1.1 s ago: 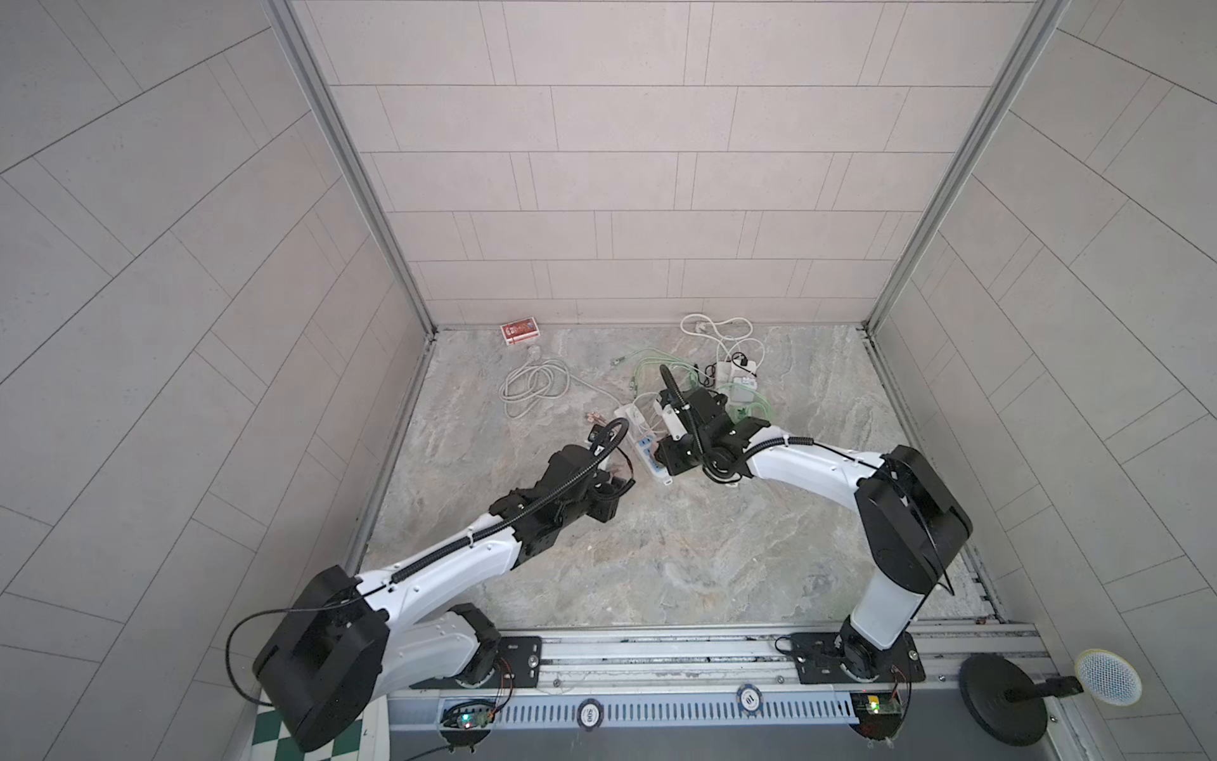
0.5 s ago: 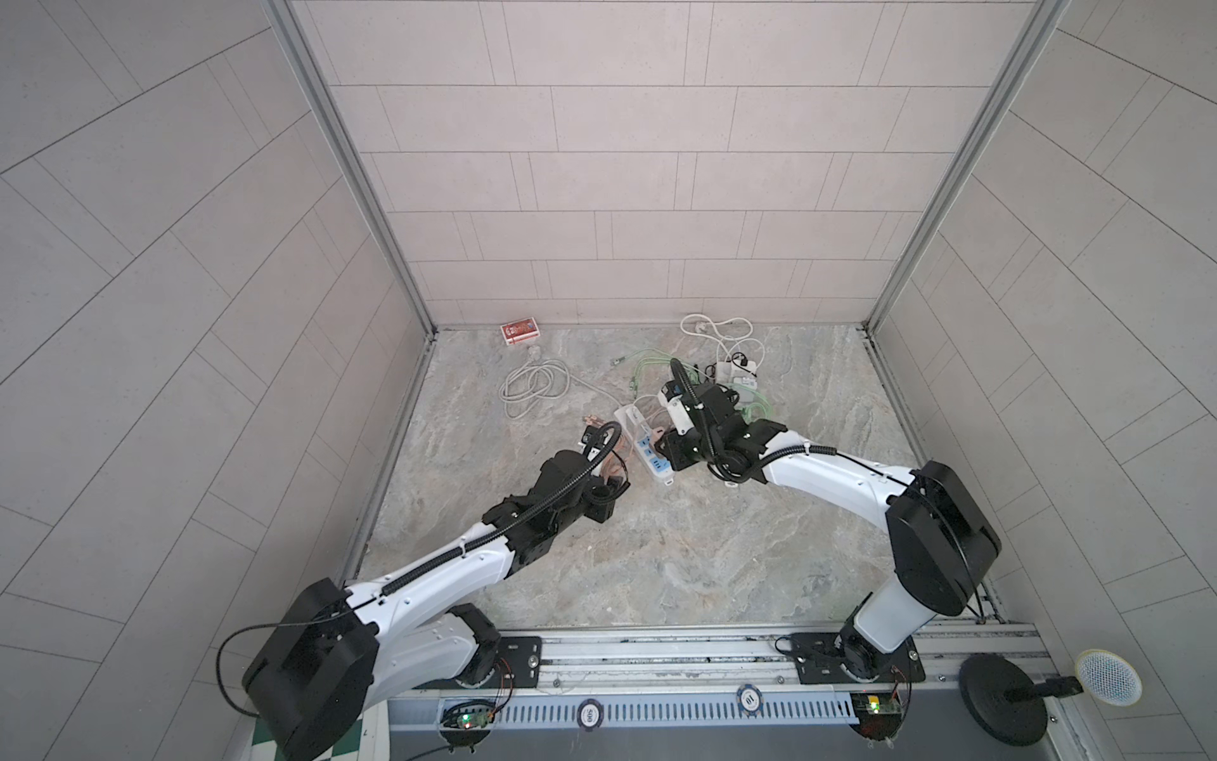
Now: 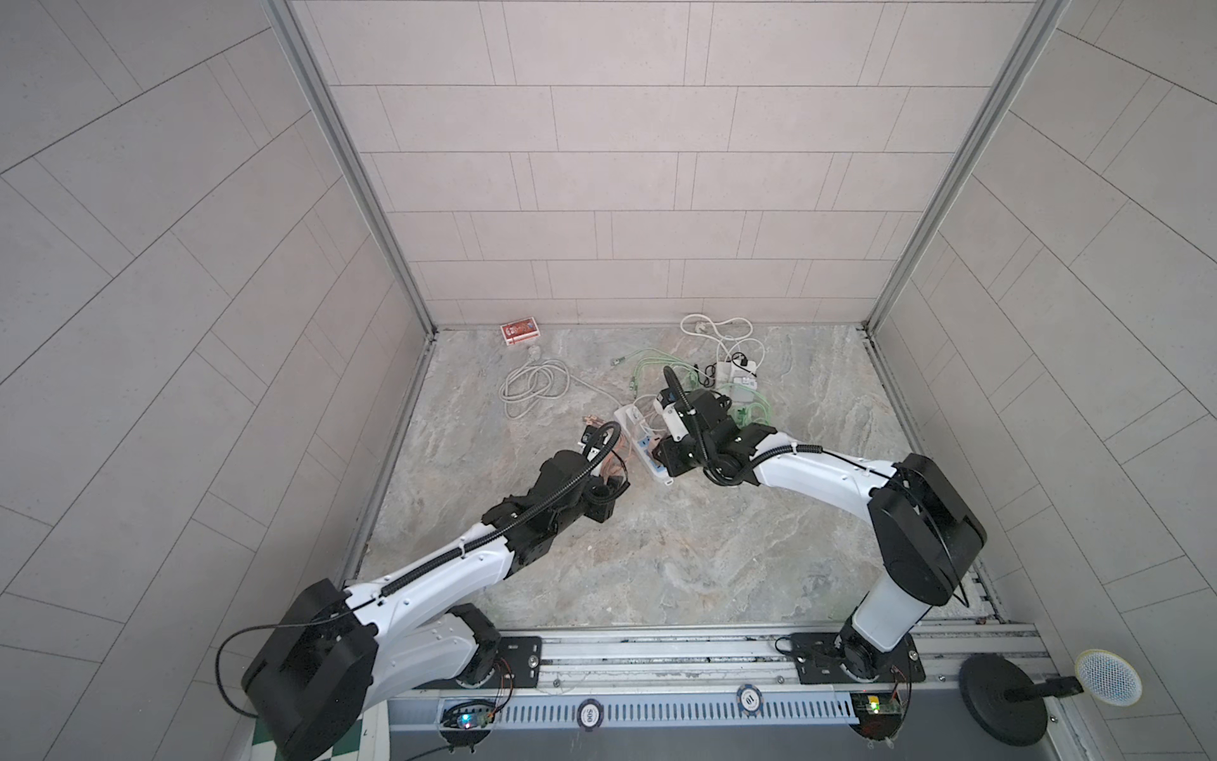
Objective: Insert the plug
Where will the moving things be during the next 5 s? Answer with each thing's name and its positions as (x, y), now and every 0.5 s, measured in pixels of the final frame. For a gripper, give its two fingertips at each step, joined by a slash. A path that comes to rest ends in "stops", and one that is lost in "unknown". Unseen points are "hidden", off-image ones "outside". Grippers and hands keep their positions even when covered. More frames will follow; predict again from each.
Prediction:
left gripper: (603, 468)/(626, 485) (601, 470)/(624, 487) (599, 470)/(622, 487) (584, 468)/(608, 481) (532, 466)/(568, 470) (473, 469)/(523, 462) (459, 466)/(511, 455) (458, 460)/(512, 450) (462, 452)/(516, 444) (465, 445)/(520, 439) (464, 441)/(519, 435)
right gripper: (654, 449)/(664, 462) (654, 451)/(664, 464) (654, 451)/(664, 464) (652, 454)/(662, 467) (651, 455)/(661, 468) (648, 455)/(658, 468) (646, 452)/(656, 466) (679, 449)/(700, 461) (735, 447)/(775, 457) (790, 444)/(849, 452) (794, 432)/(854, 438)

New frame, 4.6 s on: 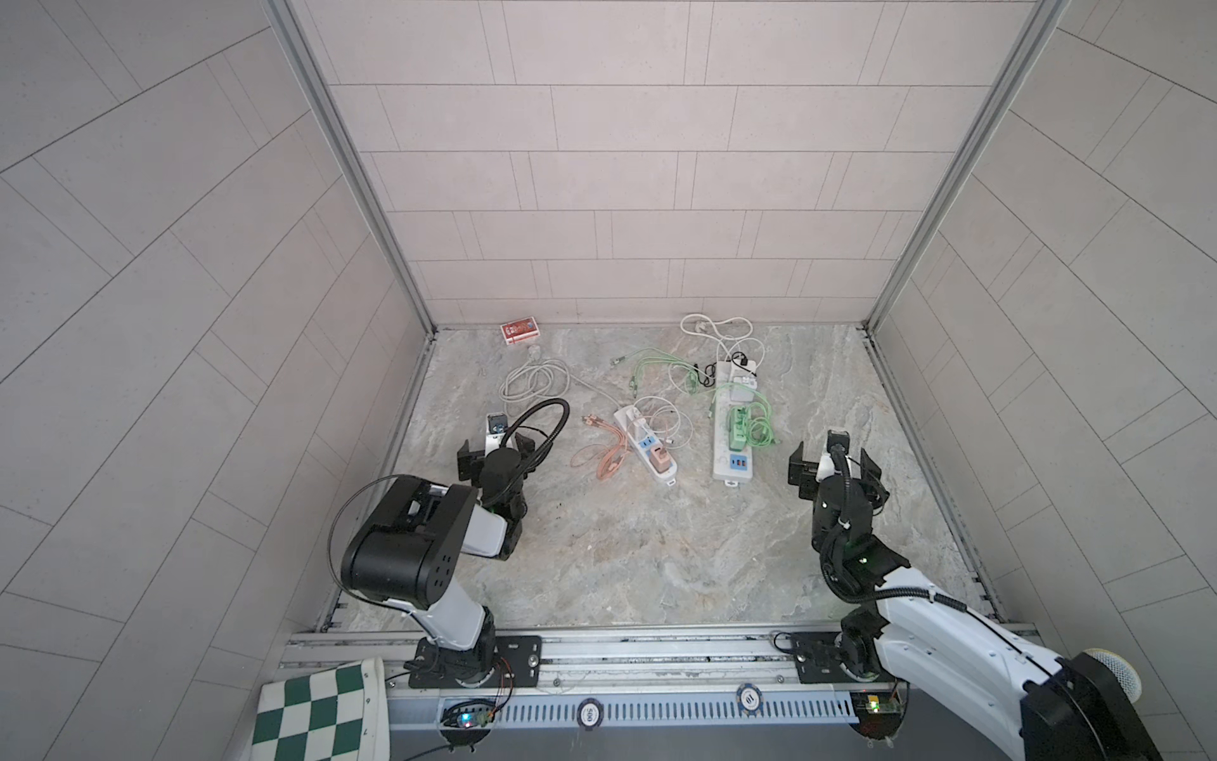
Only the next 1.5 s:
right gripper: (801, 443)/(863, 451) (793, 430)/(852, 435) (787, 421)/(843, 425) (785, 424)/(840, 426)

